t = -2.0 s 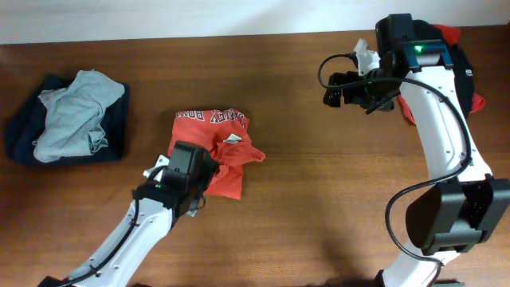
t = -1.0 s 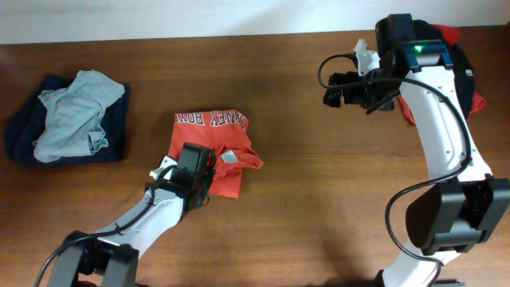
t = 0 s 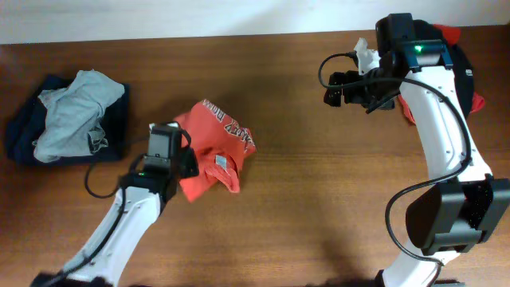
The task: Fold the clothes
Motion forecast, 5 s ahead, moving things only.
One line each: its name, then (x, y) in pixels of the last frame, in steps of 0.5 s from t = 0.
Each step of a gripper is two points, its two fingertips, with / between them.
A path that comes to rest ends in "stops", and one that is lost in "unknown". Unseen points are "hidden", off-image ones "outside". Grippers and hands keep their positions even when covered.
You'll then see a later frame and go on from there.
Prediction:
red shirt with white lettering: (211, 149) (177, 118) (143, 86) (86, 91) (78, 102) (68, 106) (67, 112) (69, 119) stops
robot's left gripper: (179, 157)/(182, 156) (173, 118)/(177, 117) (130, 97)/(133, 95) (75, 97)/(77, 95) (61, 109)/(63, 107) (43, 116)/(45, 114) (35, 137)/(51, 113) (1, 125)/(22, 100) (30, 101)/(60, 85) (146, 93)/(181, 94) (168, 95)/(213, 104)
robot's right gripper: (326, 99)/(361, 102) (326, 99)/(361, 102) (326, 100)/(361, 103) (326, 102)/(361, 105) (326, 103)/(361, 106) (326, 103)/(361, 106) (326, 103)/(361, 106) (326, 102)/(361, 105) (327, 92)/(362, 94) (359, 71)/(405, 63) (398, 66)/(458, 56)

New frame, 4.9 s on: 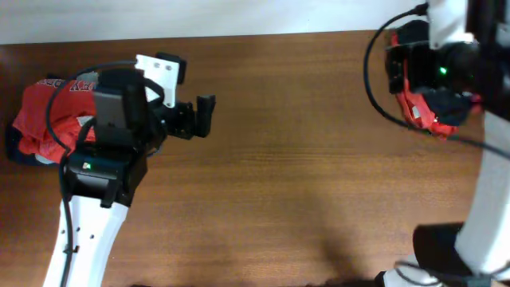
robot's left gripper: (170, 91)/(215, 101) (164, 102)/(210, 110) (164, 102)/(210, 110) (164, 102)/(210, 110) (164, 102)/(209, 110) (164, 102)/(209, 110) (164, 102)/(209, 110) (164, 102)/(209, 110) (164, 102)/(209, 110) (164, 102)/(209, 110) (159, 112)/(205, 120)
robot's right gripper: (390, 64)/(447, 54) (407, 68)/(472, 58) (404, 67)/(467, 57) (442, 121)/outside (441, 190)/outside (399, 163)/(461, 152) (365, 166)/(414, 157) (355, 171)/(399, 164) (354, 175)/(395, 170) stops

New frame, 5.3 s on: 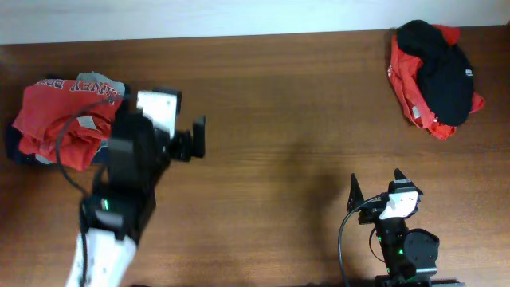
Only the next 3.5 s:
robot's left gripper: (159, 113)/(204, 120) (147, 167)/(190, 173) (151, 183)/(192, 189) (147, 181)/(190, 188) stops

